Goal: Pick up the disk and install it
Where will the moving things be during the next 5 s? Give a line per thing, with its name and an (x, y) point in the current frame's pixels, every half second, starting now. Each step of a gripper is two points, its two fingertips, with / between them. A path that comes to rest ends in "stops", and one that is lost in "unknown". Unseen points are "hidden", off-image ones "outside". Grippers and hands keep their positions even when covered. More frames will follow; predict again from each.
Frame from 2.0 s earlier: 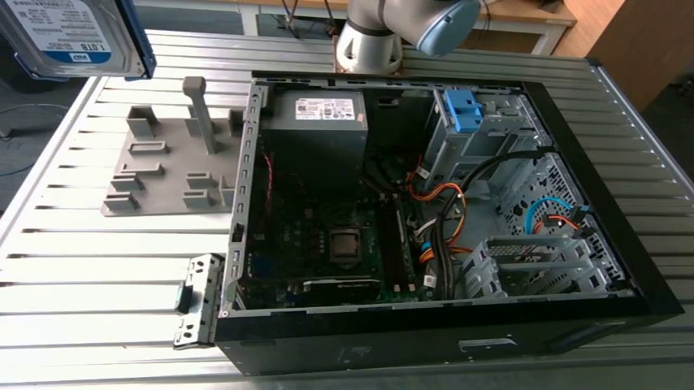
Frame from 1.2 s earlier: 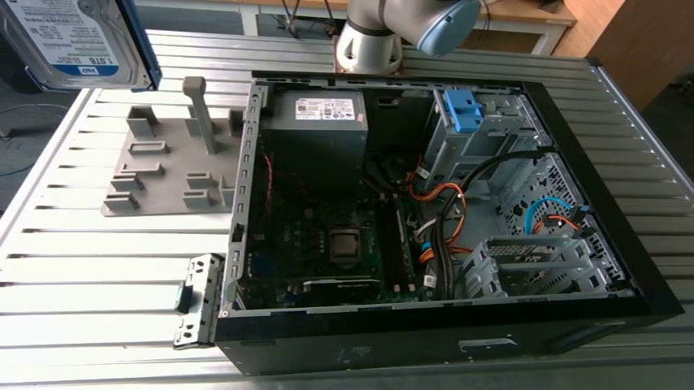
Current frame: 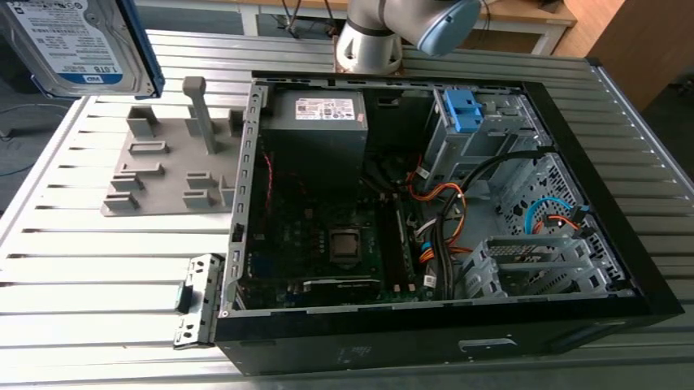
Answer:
hard disk in blue caddy: (79, 40) (78, 41) (79, 42) (80, 43) (82, 44) (83, 44) (86, 44) (88, 45) (91, 46) (93, 46) (96, 46)
gripper: outside/(18, 2) outside/(17, 3) outside/(15, 4) outside/(15, 6) outside/(17, 7) outside/(22, 7) outside/(25, 8) outside/(28, 8) outside/(31, 9) outside/(34, 10) outside/(37, 10)

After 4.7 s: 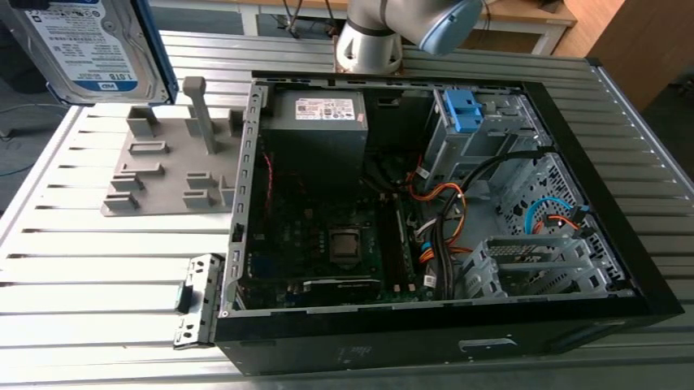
hard disk in blue caddy: (94, 46) (97, 46) (101, 47) (104, 47) (107, 47) (110, 47) (114, 48) (118, 48) (121, 48) (125, 48) (128, 48)
gripper: outside/(35, 10) outside/(38, 10) outside/(43, 11) outside/(48, 11) outside/(52, 12) outside/(56, 12) outside/(61, 13) outside/(66, 14) outside/(70, 14) outside/(74, 14) outside/(79, 15)

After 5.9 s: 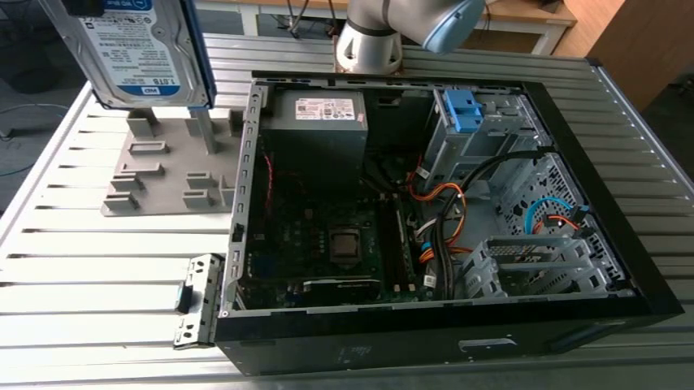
hard disk in blue caddy: (134, 49) (139, 49) (143, 50) (147, 50) (150, 50) (153, 50) (156, 50) (160, 51) (165, 51) (170, 51) (174, 51)
gripper: outside/(87, 16) outside/(92, 16) outside/(96, 17) outside/(101, 17) outside/(105, 18) outside/(108, 18) (120, 0)/(111, 19) (124, 1)/(115, 19) (130, 1)/(121, 19) (135, 2)/(127, 20) (140, 2)/(132, 20)

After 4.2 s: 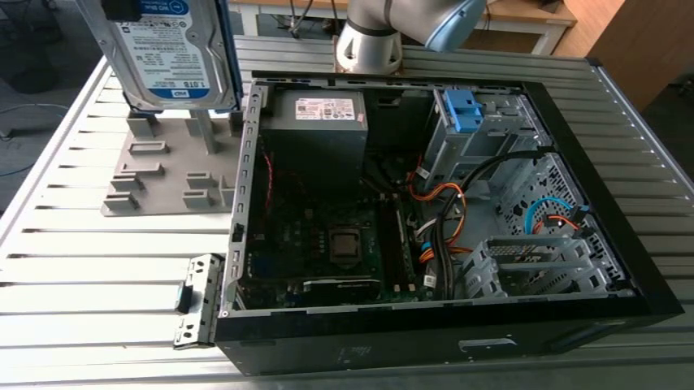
hard disk in blue caddy: (167, 51) (172, 51) (176, 51) (181, 52) (185, 52) (191, 52) (196, 52) (201, 52) (205, 53) (209, 53) (216, 53)
gripper: (132, 1)/(123, 20) (137, 2)/(129, 20) (142, 3)/(134, 21) (148, 3)/(140, 21) (153, 4)/(146, 22) (159, 4)/(151, 22) (164, 5)/(157, 23) (169, 5)/(162, 23) (174, 6)/(168, 24) (180, 6)/(174, 25) (186, 7)/(181, 25)

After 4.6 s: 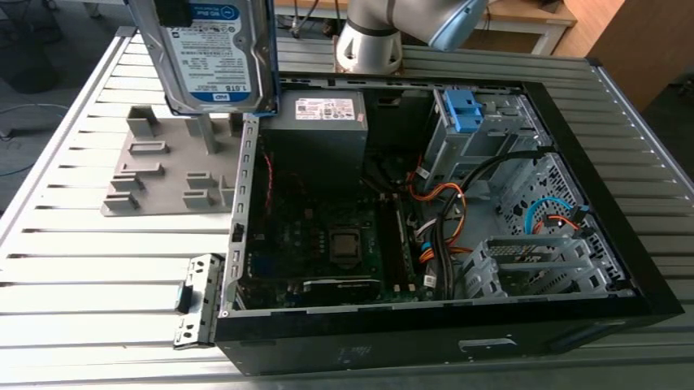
hard disk in blue caddy: (210, 53) (217, 53) (224, 53) (232, 53) (239, 53) (246, 54) (253, 54) (259, 54) (266, 54) (271, 55) (278, 55)
gripper: (181, 7)/(175, 25) (187, 7)/(182, 25) (194, 8)/(189, 26) (202, 8)/(197, 26) (211, 9)/(206, 27) (219, 9)/(215, 27) (227, 10)/(223, 28) (234, 10)/(231, 29) (240, 11)/(237, 29) (245, 11)/(242, 29) (251, 12)/(248, 30)

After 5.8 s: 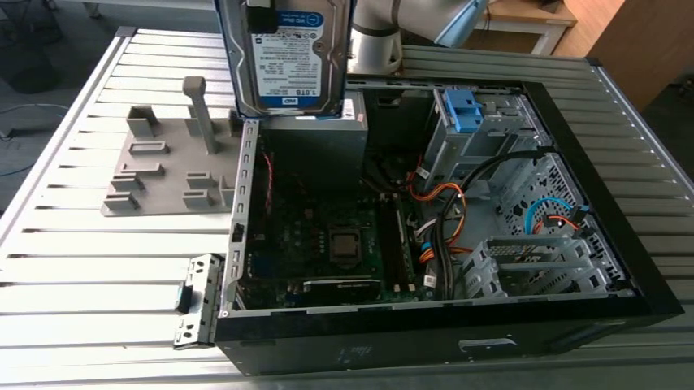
hard disk in blue caddy: (287, 55) (293, 55) (299, 55) (305, 55) (311, 55) (317, 56) (322, 56) (328, 56) (334, 56) (339, 56) (343, 56)
gripper: (261, 12)/(259, 31) (266, 13)/(265, 31) (272, 13)/(271, 31) (278, 14)/(277, 32) (284, 14)/(284, 32) (290, 15)/(290, 33) (296, 15)/(296, 33) (301, 15)/(302, 34) (307, 16)/(308, 34) (313, 16)/(313, 34) (318, 17)/(319, 35)

